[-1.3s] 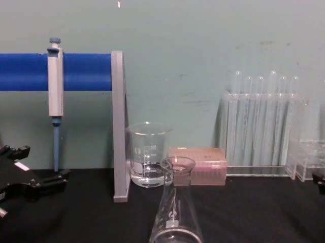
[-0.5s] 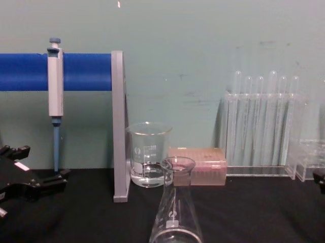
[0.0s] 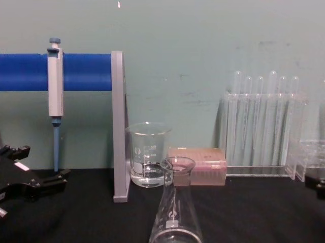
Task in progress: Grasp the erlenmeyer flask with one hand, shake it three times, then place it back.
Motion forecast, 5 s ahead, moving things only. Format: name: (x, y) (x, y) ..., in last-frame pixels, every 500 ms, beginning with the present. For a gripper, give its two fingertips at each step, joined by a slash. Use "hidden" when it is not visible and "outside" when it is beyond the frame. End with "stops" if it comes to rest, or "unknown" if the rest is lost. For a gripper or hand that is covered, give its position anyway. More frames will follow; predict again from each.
right gripper: (307, 180)/(324, 165) (271, 186)/(290, 164) (235, 192)/(255, 164) (202, 196)/(222, 164) (183, 195)/(203, 163) (170, 195)/(190, 163) (160, 195)/(180, 164) (157, 194)/(177, 163) (157, 195)/(178, 163) (158, 194)/(178, 164) (159, 191)/(176, 166)

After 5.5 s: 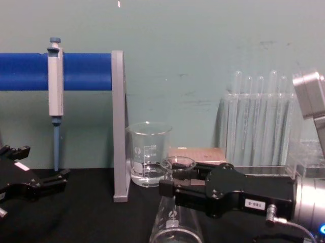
glass erlenmeyer flask: (177, 214) (177, 214) (186, 181) (199, 152) (221, 142) (207, 146) (192, 150) (200, 150) (271, 140) (258, 143) (226, 150)
right gripper: (161, 188)/(174, 169) (162, 186)/(173, 170) (174, 146)/(188, 134) (190, 111)/(207, 104) (213, 102)/(232, 96) (196, 105)/(215, 99) (180, 108)/(199, 102) (188, 108)/(207, 102) (261, 100)/(282, 95) (248, 103)/(269, 97) (215, 109)/(233, 102)

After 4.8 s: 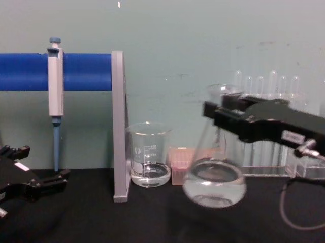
glass erlenmeyer flask: (217, 150) (241, 149) (264, 147) (277, 147) (245, 154) (218, 165) (198, 177) (198, 188) (200, 201) (202, 208) (203, 210)
right gripper: (205, 109)/(223, 102) (229, 108)/(248, 101) (253, 107)/(272, 101) (266, 108)/(286, 102) (235, 115)/(253, 108) (207, 126)/(223, 117) (184, 137)/(199, 127) (184, 149)/(198, 138) (186, 166)/(199, 154) (187, 176)/(199, 162) (189, 179)/(201, 166)

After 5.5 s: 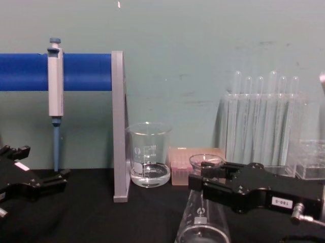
right gripper: (190, 182)/(203, 169) (189, 185)/(204, 168) (187, 188)/(206, 167) (185, 191)/(208, 166) (197, 201)/(217, 173) (208, 210)/(226, 180) (244, 168)/(270, 145) (286, 112)/(321, 100) (291, 147)/(324, 137) (282, 175)/(320, 167) (282, 175)/(320, 167)

